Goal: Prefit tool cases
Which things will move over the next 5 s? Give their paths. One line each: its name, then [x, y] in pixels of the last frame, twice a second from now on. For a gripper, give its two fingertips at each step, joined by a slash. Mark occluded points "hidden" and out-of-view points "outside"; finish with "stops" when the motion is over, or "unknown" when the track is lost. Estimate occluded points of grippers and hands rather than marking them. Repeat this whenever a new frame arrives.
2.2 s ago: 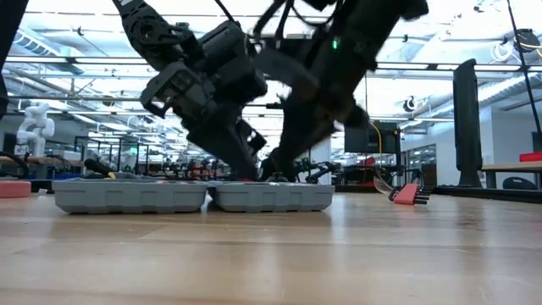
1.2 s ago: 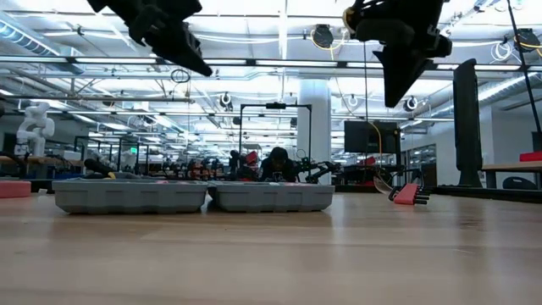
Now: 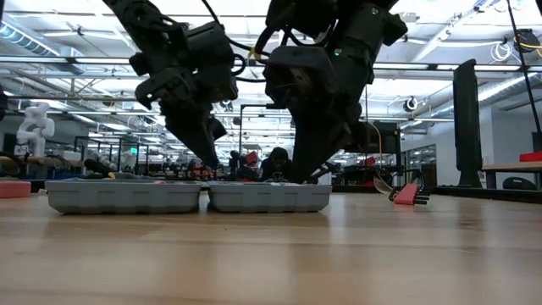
gray plastic tool case: [189, 197] [188, 197] [193, 196] [200, 196] [202, 197] [202, 197] [202, 197] [197, 197] stops
robot's left gripper: [211, 163]/[211, 163] [213, 179]/[213, 179] [219, 176]/[219, 176] [217, 189]/[217, 189] [214, 191]/[214, 191] [214, 192]/[214, 192] [215, 192]/[215, 192] [216, 191]/[216, 191] [227, 144]/[227, 144] [234, 69]/[234, 69] [204, 24]/[204, 24]
robot's right gripper: [296, 179]/[296, 179] [282, 196]/[282, 196] [277, 184]/[277, 184] [281, 190]/[281, 190] [291, 185]/[291, 185] [298, 189]/[298, 189] [296, 188]/[296, 188] [295, 193]/[295, 193] [314, 133]/[314, 133] [389, 126]/[389, 126] [404, 88]/[404, 88]

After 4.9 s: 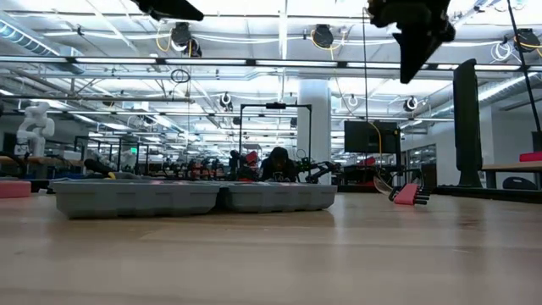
gray plastic tool case: [194, 197] [194, 197] [194, 197] [194, 197] [194, 197] [194, 197] [193, 198] [185, 199] [174, 200] stops
hex key set in red holder: [409, 195] [409, 195] [409, 195] [389, 175] [341, 126] [272, 88] [145, 109] [111, 163] [99, 143] [93, 147] [81, 151]
robot's left gripper: [204, 19]/[204, 19] [204, 51]/[204, 51] [203, 57]/[203, 57] [209, 72]/[209, 72] [214, 89]/[214, 89] [206, 90]/[206, 90] [187, 34]/[187, 34] [164, 45]/[164, 45] [138, 82]/[138, 82] [144, 82]/[144, 82] [149, 85]/[149, 85]
robot's right gripper: [405, 83]/[405, 83] [430, 139]/[432, 139] [409, 149]/[414, 153] [410, 193]/[414, 194] [398, 191]/[399, 191] [276, 80]/[276, 82] [131, 111]/[132, 114] [99, 163]/[101, 165] [87, 125]/[89, 127] [86, 141]/[88, 143] [74, 136]/[76, 138]

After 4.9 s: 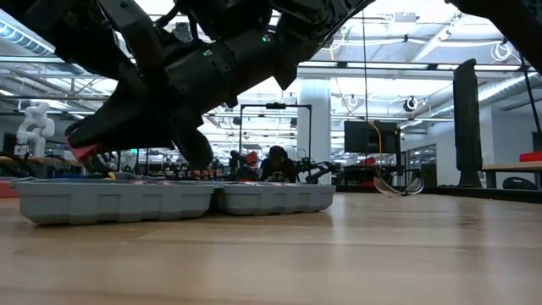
hex key set in red holder: [85, 148] [67, 163] [53, 176] [55, 177] [56, 177] [56, 177] [56, 177] [56, 177] [75, 157] [105, 122] [111, 98]
robot's left gripper: [149, 85]/[149, 85] [149, 85]/[149, 85] [152, 82]/[152, 82] [141, 100]/[141, 100] [116, 120]/[89, 121] [70, 134]/[24, 142] [58, 157]/[6, 169] [66, 171]/[16, 188] [53, 171]/[30, 177] [78, 119]/[76, 120] [119, 47]/[119, 45]
robot's right gripper: [75, 137]/[78, 139] [67, 127]/[77, 137] [71, 127]/[82, 137] [136, 122]/[141, 126] [299, 111]/[297, 112] [364, 111]/[364, 115] [362, 109]/[362, 113] [361, 109]/[362, 113] [360, 107]/[360, 112] [352, 101]/[353, 106] [352, 101]/[352, 106]

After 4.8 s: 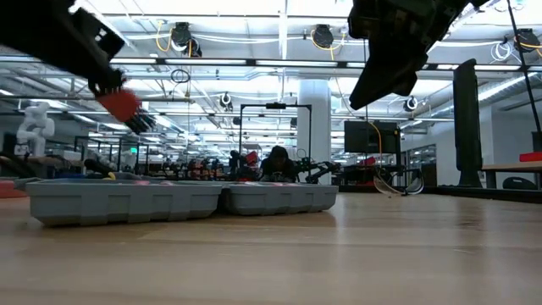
hex key set in red holder: [121, 104] [100, 91] [84, 153] [87, 152] [87, 154] [85, 160] [88, 165] [82, 167] [76, 170] [83, 177] [85, 178]
robot's left gripper: [112, 85]/[110, 84] [105, 65]/[105, 64] [86, 136]/[86, 134] [89, 130]/[89, 129] [92, 134]/[92, 132] [86, 148]/[89, 145] [94, 154]/[98, 147] [92, 155]/[108, 130] [84, 156]/[103, 130] [129, 96]/[139, 66] [84, 164]/[92, 152]
robot's right gripper: [352, 101]/[353, 106] [351, 101]/[352, 105] [342, 91]/[342, 96] [337, 102]/[337, 107] [332, 140]/[333, 142] [329, 138]/[329, 140] [328, 137]/[328, 139] [323, 132]/[323, 134] [322, 131]/[322, 133] [251, 102]/[248, 104] [116, 79]/[116, 79]

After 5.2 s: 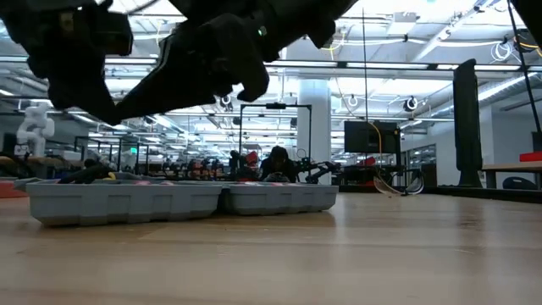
gray plastic tool case: [179, 201] [179, 201] [179, 201] [179, 201] [182, 201] [189, 201] [196, 201] [202, 201] stops
hex key set in red holder: [85, 178] [85, 178] [85, 178] [84, 178] [83, 178] [81, 177] [80, 176] [81, 175] [85, 175] [89, 174] [94, 172]
robot's left gripper: [114, 126]/[114, 125] [109, 160]/[109, 160] [103, 196]/[103, 196] [105, 194]/[105, 194] [112, 191]/[112, 191] [109, 193]/[109, 193] [105, 195]/[105, 195] [119, 179]/[119, 179] [49, 122]/[49, 122] [42, 200]/[42, 200] [70, 183]/[70, 183]
robot's right gripper: [117, 110]/[117, 110] [103, 109]/[103, 109] [82, 138]/[82, 138] [86, 153]/[86, 153] [90, 181]/[90, 181] [73, 139]/[73, 139] [111, 179]/[111, 179] [109, 174]/[109, 174] [130, 185]/[130, 185] [127, 189]/[127, 189] [108, 180]/[108, 180]

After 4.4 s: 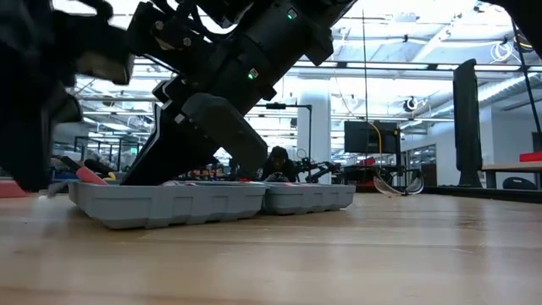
hex key set in red holder: [88, 175] [93, 172] [98, 170] [108, 166] [119, 168] [128, 176] [125, 179] [117, 180] [115, 179] [95, 184] [53, 197]
robot's left gripper: [35, 185]/[35, 185] [62, 190]/[62, 190] [118, 176]/[118, 176] [141, 163]/[141, 163] [139, 153]/[139, 153] [141, 161]/[141, 161] [147, 162]/[147, 162] [112, 141]/[112, 141] [117, 153]/[117, 153] [34, 171]/[34, 171] [72, 179]/[72, 179]
robot's right gripper: [128, 188]/[128, 188] [110, 182]/[110, 182] [104, 176]/[104, 176] [113, 163]/[113, 162] [110, 149]/[111, 149] [114, 164]/[117, 154] [118, 149]/[117, 147] [172, 146]/[172, 146] [150, 170]/[150, 170] [124, 160]/[124, 160] [92, 142]/[92, 142]

